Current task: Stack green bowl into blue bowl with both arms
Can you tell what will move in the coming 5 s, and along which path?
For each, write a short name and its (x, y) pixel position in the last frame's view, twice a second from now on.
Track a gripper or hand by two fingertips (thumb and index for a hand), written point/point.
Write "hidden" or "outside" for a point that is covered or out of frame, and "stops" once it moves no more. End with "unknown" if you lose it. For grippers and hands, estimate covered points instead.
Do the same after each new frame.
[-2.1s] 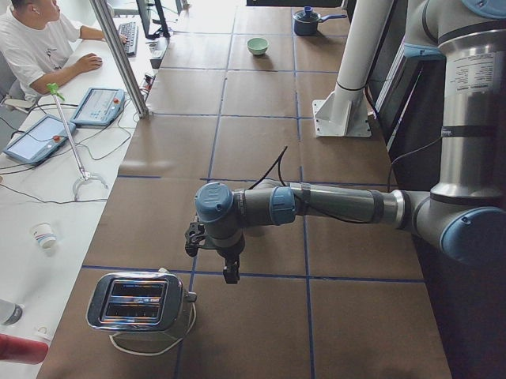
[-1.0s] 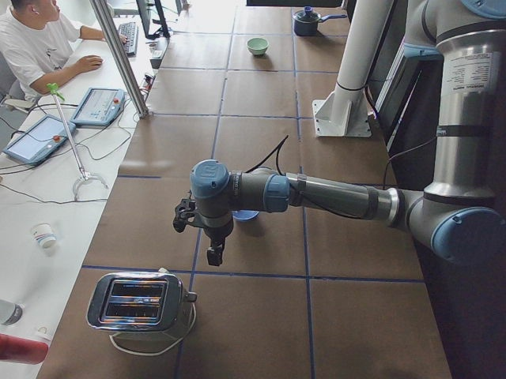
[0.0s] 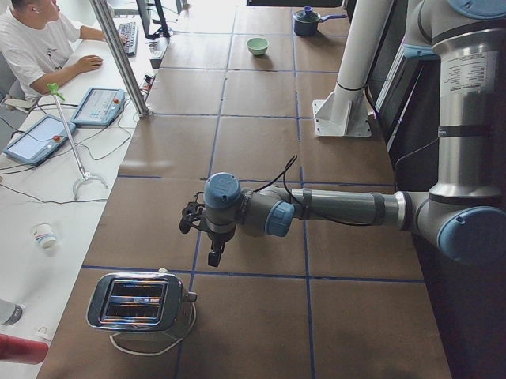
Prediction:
blue bowl: hidden hidden hidden (240, 200) (230, 180) (221, 160) (239, 123) (244, 115) (246, 112) stops
robot's left gripper: (217, 261)/(225, 235) (235, 236)/(237, 212) (246, 229)/(246, 208) (249, 227)/(249, 213) (245, 217)/(245, 216) (227, 175)/(227, 174) (242, 131)/(242, 130) (250, 120)/(250, 119) (250, 121)/(250, 119) (248, 121)/(246, 112) (242, 133)/(243, 119)

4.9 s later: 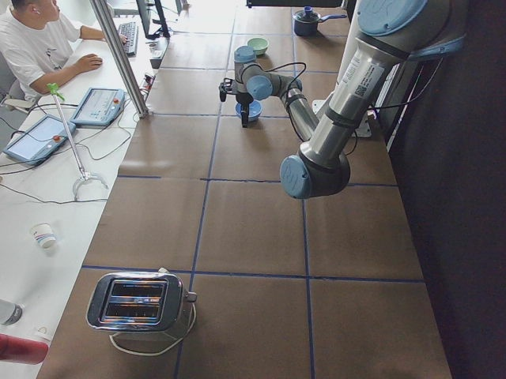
green bowl: (258, 47) (258, 47) (258, 47) (258, 47) (258, 46) (259, 46) (256, 46) (247, 48) (239, 54) (239, 82) (245, 92)
robot's left gripper: (244, 128)/(244, 114) (225, 179)/(231, 162) (227, 249)/(235, 223) (229, 262)/(237, 236) stops
robot's right gripper: (248, 10)/(248, 4) (246, 11)/(246, 5) (246, 13)/(246, 7) (247, 28)/(248, 24) (257, 40)/(257, 36) (258, 45)/(258, 42) (258, 45)/(258, 44) (247, 40)/(247, 40) (238, 57)/(238, 56) (240, 81)/(240, 81) (247, 94)/(247, 94)

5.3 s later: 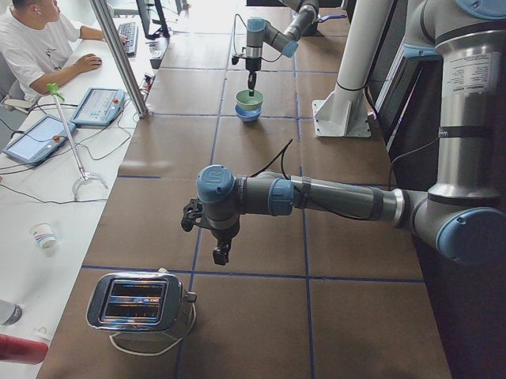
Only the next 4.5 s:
hand on the left: (92, 55)/(101, 58) (92, 55)/(101, 58) (93, 55)/(102, 59) (93, 56)/(102, 59) (94, 56)/(103, 59) (94, 56)/(103, 59) (94, 55)/(103, 59) (91, 53)/(99, 57) (87, 51)/(94, 55) (84, 50)/(90, 53)
hand on the right: (122, 42)/(126, 39) (122, 42)/(126, 39) (122, 42)/(127, 39) (122, 42)/(127, 39) (122, 42)/(127, 39) (122, 42)/(127, 39) (122, 42)/(127, 39) (100, 49)/(105, 49) (73, 58)/(79, 61) (54, 65)/(61, 69)
robot's left gripper: (226, 260)/(235, 233) (226, 260)/(235, 233) (226, 260)/(235, 233) (226, 260)/(235, 233) (228, 262)/(234, 235) (232, 270)/(237, 242) (237, 278)/(240, 250) stops
robot's right gripper: (250, 97)/(250, 97) (249, 98)/(250, 98) (249, 99)/(249, 98) (245, 96)/(248, 90) (230, 71)/(231, 63) (227, 29)/(225, 23) (248, 9)/(245, 3) (257, 10)/(255, 4) stops

